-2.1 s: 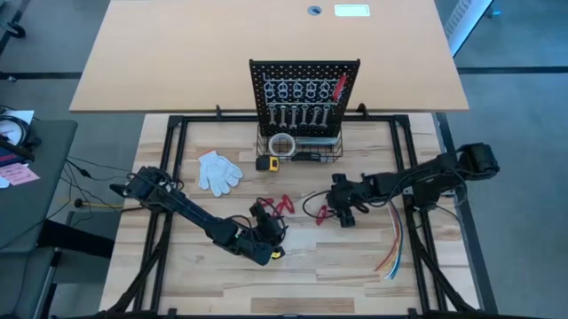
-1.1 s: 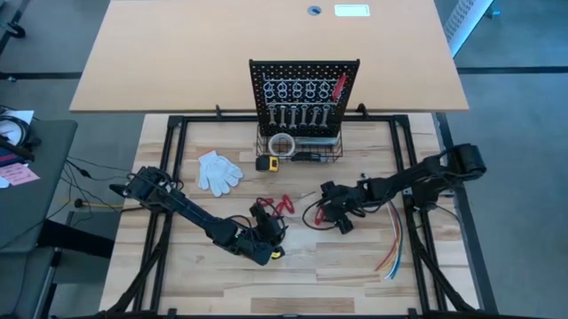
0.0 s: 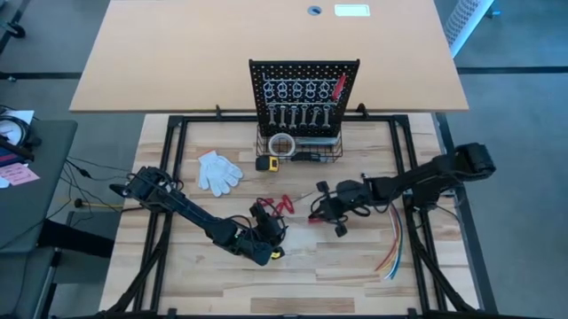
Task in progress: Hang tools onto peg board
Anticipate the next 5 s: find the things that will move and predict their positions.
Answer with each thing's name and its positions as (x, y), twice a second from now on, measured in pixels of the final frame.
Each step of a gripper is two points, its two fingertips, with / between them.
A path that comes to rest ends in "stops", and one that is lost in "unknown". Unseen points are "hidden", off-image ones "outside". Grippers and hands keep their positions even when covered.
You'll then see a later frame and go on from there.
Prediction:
red T-handle hex key: (318, 219) (319, 219) (315, 221) (313, 221) (312, 220) (311, 220) (311, 220) (310, 220) (312, 228) (316, 240) (317, 249)
robot's left gripper: (284, 218)/(288, 226) (284, 218)/(288, 226) (285, 218)/(288, 226) (284, 218)/(288, 226) (284, 218)/(288, 226) (284, 218)/(288, 226) (284, 218)/(288, 226) (284, 218)/(288, 227) (292, 226)/(294, 235) (309, 243)/(308, 253) (315, 241)/(314, 253)
robot's right gripper: (309, 217)/(309, 217) (321, 225)/(320, 217) (319, 235)/(322, 228) (318, 230)/(319, 227) (320, 226)/(321, 220) (316, 223)/(318, 214) (319, 219)/(320, 213) (313, 218)/(313, 218) (316, 229)/(316, 229) (323, 249)/(323, 249) (320, 251)/(320, 251)

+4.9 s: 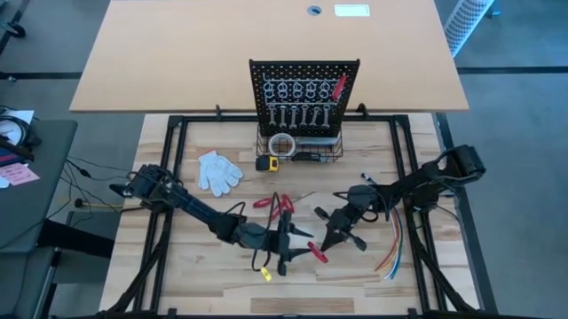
red T-handle hex key: (319, 251) (311, 244) (304, 237) (301, 226) (301, 226) (300, 227) (299, 227) stops
robot's left gripper: (314, 239)/(313, 251) (316, 250)/(314, 257) (306, 239)/(306, 242) (299, 226)/(299, 229) (299, 225)/(300, 228) (298, 225)/(299, 228) (298, 223)/(299, 228) (295, 223)/(296, 230) (293, 223)/(293, 225) stops
robot's right gripper: (321, 251)/(321, 251) (319, 249)/(319, 249) (313, 238)/(311, 235) (326, 239)/(324, 235) (312, 236)/(308, 226) (304, 224)/(300, 220) (303, 224)/(302, 222) (304, 224)/(304, 224) (306, 228)/(305, 224) (305, 231)/(302, 223) (303, 229)/(297, 225)

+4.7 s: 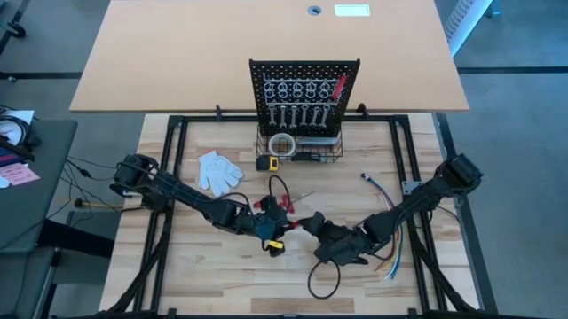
red T-handle hex key: (296, 225) (296, 225) (296, 225) (297, 225) (305, 211) (317, 159) (321, 115) (324, 72) (335, 68) (332, 71) (329, 78)
robot's left gripper: (293, 225)/(293, 227) (293, 225)/(293, 227) (293, 225)/(293, 227) (293, 224)/(293, 227) (280, 220)/(282, 226) stops
robot's right gripper: (303, 226)/(298, 221) (302, 226)/(296, 222) (301, 226)/(296, 224) (300, 227)/(298, 225) (311, 216)/(309, 212) (330, 145)/(332, 141) (342, 76)/(346, 72) (336, 76)/(338, 72) (345, 73)/(348, 69) (340, 76)/(343, 71) (333, 85)/(340, 73)

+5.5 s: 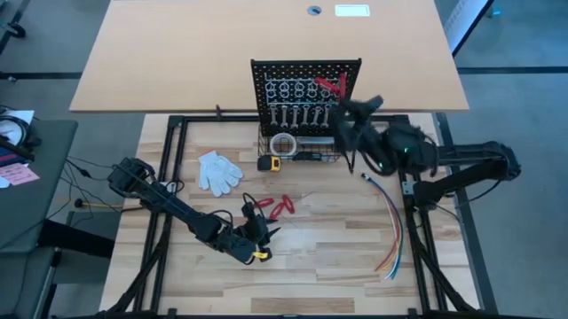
red T-handle hex key: (264, 206) (264, 206) (264, 206) (265, 206) (267, 206) (268, 210) (268, 215) (276, 217) (296, 215) (300, 213) (300, 213)
red T-handle hex key: (280, 213) (280, 213) (280, 213) (280, 213) (280, 213) (282, 217) (285, 220) stops
robot's left gripper: (278, 222)/(280, 228) (273, 221)/(275, 227) (247, 212)/(251, 218) (246, 198)/(252, 208) (262, 203)/(263, 214) (268, 207)/(269, 217) (263, 216)/(263, 220) (276, 214)/(276, 219) (294, 209)/(293, 213) stops
robot's right gripper: (328, 111)/(337, 98) (319, 240)/(316, 224) (312, 248)/(311, 234) (311, 238)/(311, 224) (307, 226)/(307, 212) (306, 230)/(306, 216) (306, 234)/(305, 220) (297, 232)/(293, 218) (299, 215)/(298, 203) (305, 222)/(306, 212) (302, 213)/(303, 204)

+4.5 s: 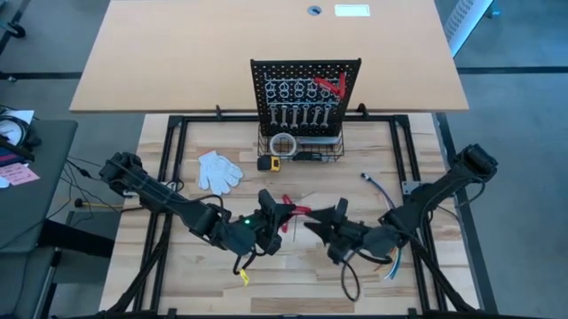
red T-handle hex key: (300, 213) (300, 213) (301, 214) (299, 211) (299, 196) (301, 157) (307, 111) (313, 65) (313, 73) (313, 81) (312, 86)
robot's left gripper: (295, 208)/(295, 212) (295, 208)/(295, 212) (295, 208)/(294, 212) (295, 208)/(294, 213) (284, 192)/(286, 201) (256, 195)/(259, 204) (251, 206)/(255, 216) stops
robot's right gripper: (305, 222)/(306, 212) (302, 213)/(303, 204) (301, 212)/(303, 204) (301, 209)/(302, 203) (306, 199)/(307, 195) (310, 146)/(311, 144) (328, 64)/(330, 62) (323, 68)/(324, 66) (326, 69)/(327, 67) (320, 80)/(320, 75) (320, 81)/(320, 75)

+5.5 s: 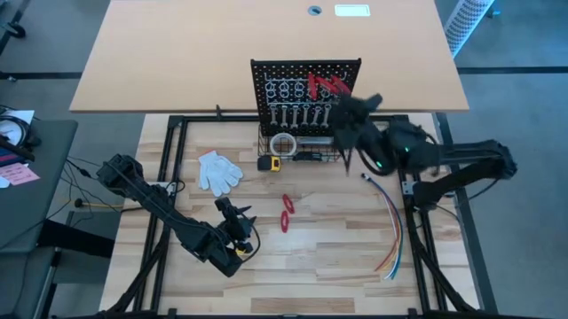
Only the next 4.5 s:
robot's left gripper: (252, 207)/(256, 216) (259, 212)/(264, 222) (280, 227)/(284, 236) (277, 213)/(283, 221) stops
robot's right gripper: (332, 105)/(339, 94) (331, 228)/(327, 215) (309, 217)/(310, 208) (305, 237)/(304, 231) (301, 199)/(301, 193) (310, 196)/(310, 192) (320, 231)/(319, 228) (307, 227)/(306, 224) (295, 212)/(291, 199) (295, 213)/(290, 202)

